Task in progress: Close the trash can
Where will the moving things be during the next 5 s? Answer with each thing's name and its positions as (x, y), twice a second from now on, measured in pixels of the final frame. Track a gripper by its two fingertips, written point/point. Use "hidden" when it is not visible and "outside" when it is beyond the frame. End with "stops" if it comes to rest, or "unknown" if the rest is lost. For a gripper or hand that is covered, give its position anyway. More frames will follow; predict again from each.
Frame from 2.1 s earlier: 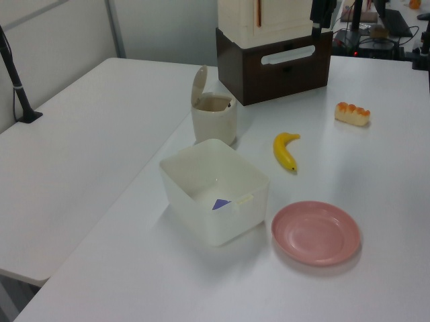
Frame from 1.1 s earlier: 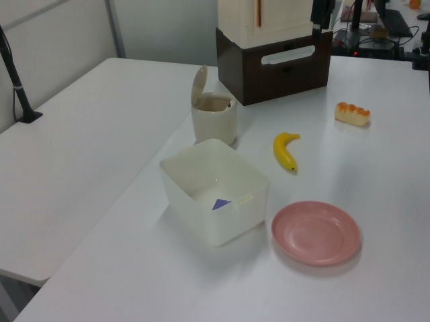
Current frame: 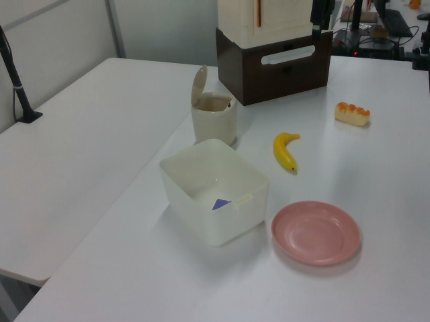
gripper: (324, 30)/(315, 39) (323, 31)/(315, 40) (322, 34)/(314, 43) (314, 50)/(313, 52) (274, 62)/(273, 63) (233, 55)/(232, 56) (212, 47)/(211, 48) (204, 59)/(204, 60) (202, 63)/(202, 64) (199, 57)/(199, 58) (199, 56)/(198, 57)

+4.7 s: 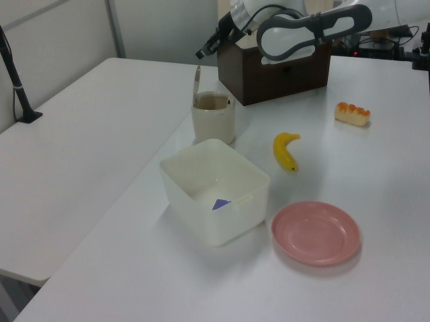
gripper: (199, 55)/(198, 56) (197, 58)/(197, 59) (191, 66)/(190, 67) (193, 73)/(192, 74) (200, 77)/(199, 78) (208, 84)/(207, 85) (214, 96)/(214, 97) (216, 99)/(216, 100) (217, 100)/(217, 101) (218, 98)/(217, 99) (229, 79)/(226, 84)

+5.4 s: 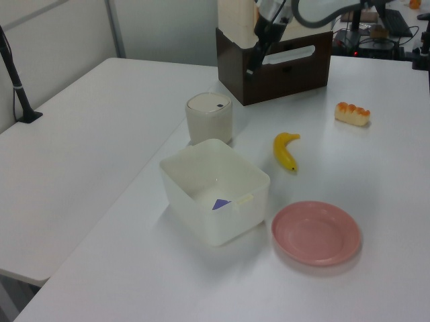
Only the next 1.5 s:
gripper: (256, 67)/(247, 79) (293, 52)/(283, 64) (317, 26)/(308, 37) unknown

